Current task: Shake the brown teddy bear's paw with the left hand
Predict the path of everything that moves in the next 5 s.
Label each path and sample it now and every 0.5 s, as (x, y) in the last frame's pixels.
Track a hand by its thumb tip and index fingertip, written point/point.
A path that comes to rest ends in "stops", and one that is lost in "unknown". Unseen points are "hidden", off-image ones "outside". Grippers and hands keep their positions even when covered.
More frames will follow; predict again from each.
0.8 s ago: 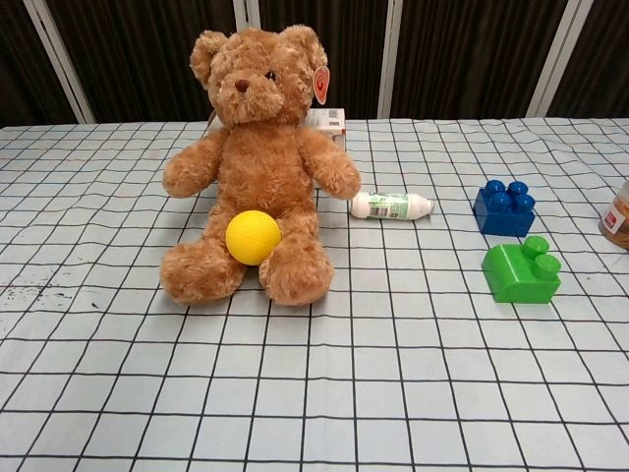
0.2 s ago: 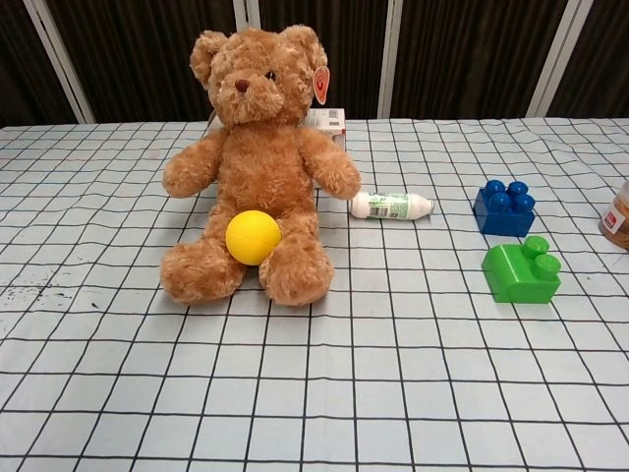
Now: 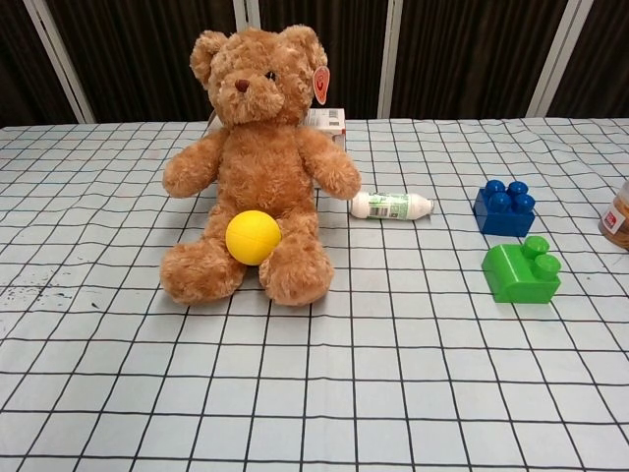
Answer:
robot hand with orange thumb: outside (0, 172)/(20, 143) (133, 183)/(135, 152) (185, 174)/(179, 150) (194, 175)/(184, 151) (191, 170)/(180, 149) (191, 168)/(179, 148) (197, 163)/(184, 143) (198, 167)/(185, 146) (196, 177)/(184, 155) (201, 170)/(188, 149)

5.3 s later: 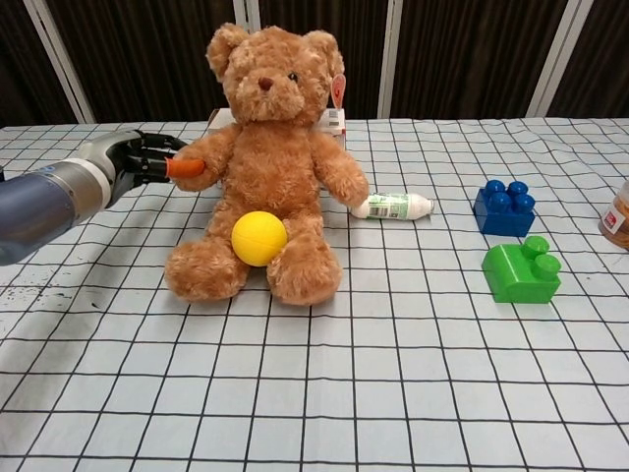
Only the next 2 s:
robot hand with orange thumb: (204, 167)/(192, 147) (196, 178)/(183, 158) (192, 176)/(178, 156) (204, 173)/(186, 125) outside

